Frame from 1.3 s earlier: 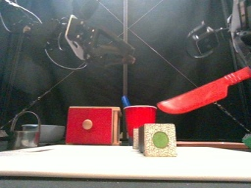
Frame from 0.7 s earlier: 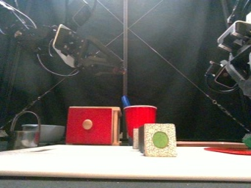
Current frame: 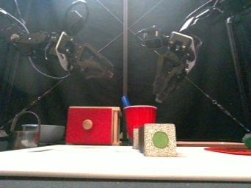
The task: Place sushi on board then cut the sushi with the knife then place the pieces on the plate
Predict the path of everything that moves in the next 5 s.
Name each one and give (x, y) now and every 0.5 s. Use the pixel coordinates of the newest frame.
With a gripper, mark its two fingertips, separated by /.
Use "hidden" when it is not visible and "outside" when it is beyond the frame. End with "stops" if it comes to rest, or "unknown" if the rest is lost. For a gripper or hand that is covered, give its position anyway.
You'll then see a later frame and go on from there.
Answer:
sushi piece with red centre: (143, 139) (143, 139) (168, 128) (184, 127) (180, 136) (179, 138) stops
sushi piece with green centre: (151, 139) (151, 139) (151, 139) (151, 139) (151, 139) (151, 139) (150, 139) (180, 129) (195, 128) (194, 138) (194, 138)
robot's left gripper: (103, 70)/(103, 62) (92, 76)/(92, 69) (89, 79)/(89, 73) (88, 80)/(87, 74) (88, 81)/(87, 74) (88, 81)/(86, 74) (86, 83)/(86, 76) (85, 84)/(84, 78) stops
robot's right gripper: (155, 86)/(157, 95) (138, 115)/(141, 119) (151, 121)/(152, 123) (176, 121)/(185, 124) (171, 128)/(189, 131) (158, 102)/(168, 112) (147, 115)/(151, 121) (180, 112)/(183, 115) (189, 121)/(198, 123) (185, 120)/(201, 123) (152, 87)/(160, 100)

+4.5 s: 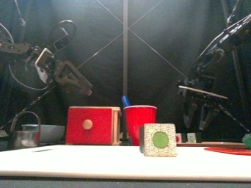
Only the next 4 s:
sushi piece with red centre: (154, 139) (154, 139) (152, 139) (149, 139) hidden hidden (210, 137) stops
robot's right gripper: (185, 120)/(201, 123) (152, 87)/(160, 100) (142, 103)/(144, 112) (155, 107)/(155, 116) (158, 120)/(158, 124) (216, 112)/(227, 114) (200, 130)/(219, 132) (185, 87)/(193, 99) (153, 111)/(154, 123)

